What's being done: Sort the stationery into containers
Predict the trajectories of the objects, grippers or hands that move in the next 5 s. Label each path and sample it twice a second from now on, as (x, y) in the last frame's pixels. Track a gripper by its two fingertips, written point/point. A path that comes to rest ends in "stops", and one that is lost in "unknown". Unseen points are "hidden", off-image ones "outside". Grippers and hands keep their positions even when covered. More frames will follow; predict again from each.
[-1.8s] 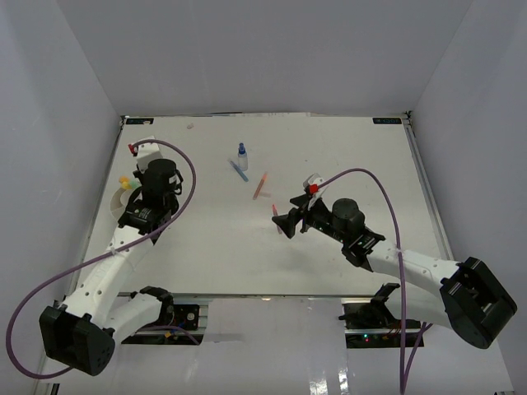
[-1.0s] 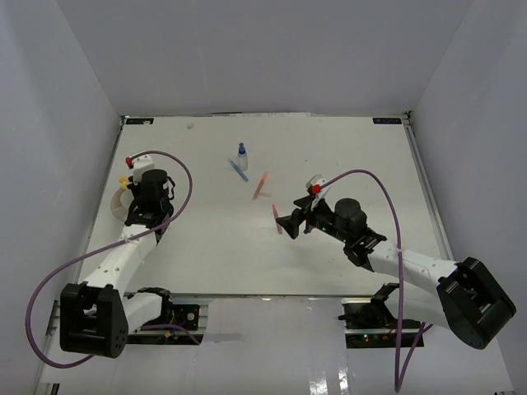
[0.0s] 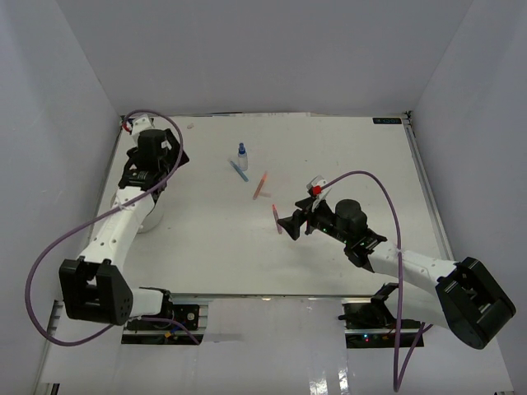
robot's left gripper: (158, 165)/(180, 153) (205, 172)/(221, 160) (223, 169)/(236, 158) (224, 167)/(234, 158) (226, 164)/(228, 163) (208, 167)/(210, 166) (153, 159)/(156, 159) (141, 179)/(144, 179) (135, 180)/(141, 178) (128, 183)/(147, 178) (130, 170)/(159, 160)
robot's right gripper: (278, 219)/(295, 203) (279, 219)/(296, 203) (279, 221)/(296, 205) (279, 221)/(296, 206) (279, 222)/(296, 206) (278, 223)/(295, 206) (277, 224)/(294, 207) (277, 225)/(293, 208) (277, 225)/(293, 208) (277, 225)/(293, 208) (254, 183)/(277, 176)

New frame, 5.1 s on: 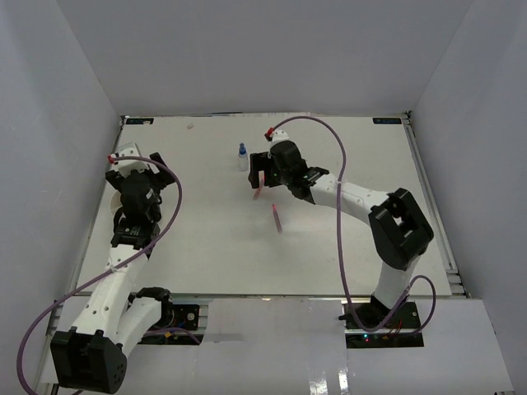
orange pen: (260, 186) (260, 186) (260, 186) hidden hidden (245, 194) (243, 193) (242, 193) hidden hidden hidden
translucent pink pen cap: (265, 194) (265, 194) (264, 197) (266, 199) hidden hidden hidden hidden hidden (273, 203) (273, 203)
robot's left gripper: (132, 172)/(159, 161) (139, 169)/(168, 160) (140, 169)/(169, 160) (142, 169)/(170, 160) (170, 166)/(196, 160) (213, 185)/(229, 177) (231, 187)/(243, 181) (238, 178)/(241, 177) (227, 175)/(230, 175) (158, 172)/(162, 171) (131, 181)/(135, 179)
robot's right gripper: (250, 178)/(273, 173) (254, 188)/(271, 187) (257, 188)/(265, 187) (260, 192)/(262, 192) (260, 203)/(263, 203) (246, 200)/(248, 199) (243, 197)/(245, 195) (242, 197)/(244, 195) (236, 207)/(251, 192) (258, 215)/(277, 199) (281, 208)/(301, 195)

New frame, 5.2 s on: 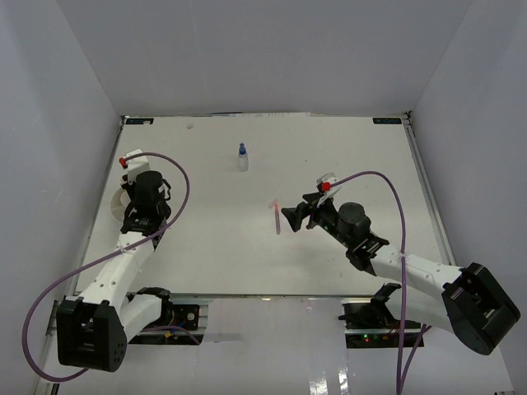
mauve pen with red tip: (277, 219) (277, 219) (277, 219) (277, 219) (277, 219) hidden hidden hidden hidden (274, 199) (273, 197)
translucent pink pen cap: (273, 203) (273, 203) (273, 203) (273, 203) (273, 203) hidden hidden (263, 192) hidden hidden hidden
robot's left gripper: (133, 186)/(137, 184) (140, 194)/(143, 192) (142, 196)/(148, 193) (134, 198)/(155, 188) (146, 180)/(172, 170) (162, 182)/(188, 174) (178, 184)/(201, 178) (226, 190)/(244, 186) (262, 187)/(275, 187) (273, 189)/(277, 189) (275, 188)/(277, 189)
robot's right gripper: (282, 208)/(302, 195) (284, 208)/(304, 195) (284, 209)/(304, 196) (285, 209)/(305, 197) (279, 212)/(301, 201) (270, 229)/(286, 223) (283, 226)/(285, 226) (290, 227)/(292, 227) (277, 212)/(279, 211) (275, 208)/(276, 206) (271, 212)/(279, 206)

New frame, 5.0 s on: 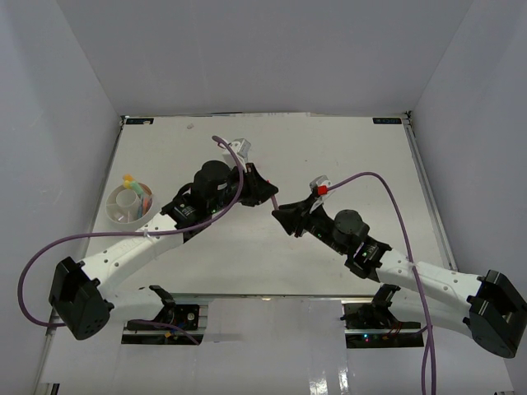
mauve pen with red tip: (273, 197) (273, 197) (273, 197) (273, 198) (274, 200) (275, 202) (288, 201) (312, 199) (319, 203) stops
clear bottle with blue cap: hidden hidden hidden hidden hidden hidden (243, 157) hidden (239, 156) (226, 155) (225, 156)
robot's left gripper: (275, 189)/(277, 189) (277, 187)/(278, 188) (278, 189)/(280, 190) (278, 191)/(280, 192) (279, 192)/(280, 193) (274, 189)/(283, 196) (246, 168)/(269, 174) (260, 173)/(282, 180) (256, 154)/(275, 160) (254, 155)/(273, 162) (252, 161)/(269, 167)
robot's right gripper: (272, 211)/(278, 206) (262, 218)/(273, 207) (259, 217)/(265, 208) (261, 214)/(265, 209) (263, 212)/(265, 210) (263, 213)/(265, 210) (278, 219)/(279, 217) (303, 210)/(305, 208) (309, 211)/(311, 210) stops

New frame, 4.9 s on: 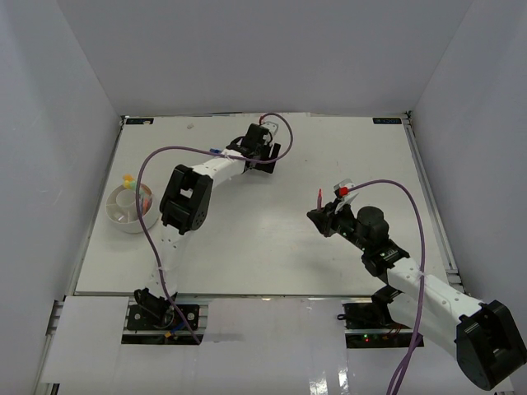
robot's left gripper: (252, 160)/(270, 166) (254, 165)/(265, 168) (257, 174)/(260, 175) (249, 199)/(252, 200) (240, 206)/(250, 208) (231, 206)/(241, 208) (229, 201)/(238, 201) (221, 210)/(230, 207) (244, 215)/(252, 211) (246, 211)/(253, 206) (242, 204)/(249, 198)

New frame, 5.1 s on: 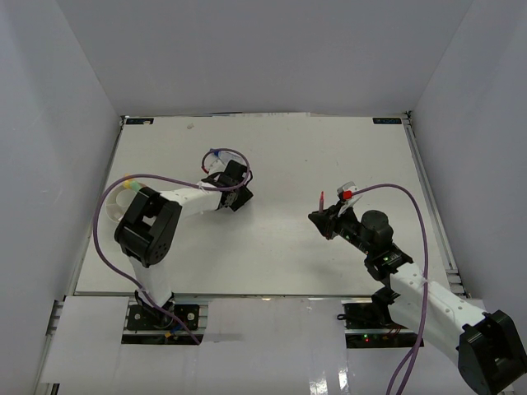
mauve pen with red tip: (321, 207) (321, 207) (322, 206) (320, 207) (301, 204) (263, 192) (247, 188) stops
robot's left gripper: (242, 202)/(248, 197) (241, 196)/(248, 191) (244, 193)/(250, 188) (245, 191)/(247, 190) (240, 168)/(243, 167) (235, 155)/(237, 156) (238, 157)/(240, 159) stops
robot's right gripper: (309, 214)/(311, 213) (309, 214)/(311, 213) (309, 214)/(312, 213) (309, 213)/(312, 212) (293, 210)/(294, 208) (251, 206)/(253, 203) (236, 205)/(238, 202) (236, 200)/(238, 198) stops

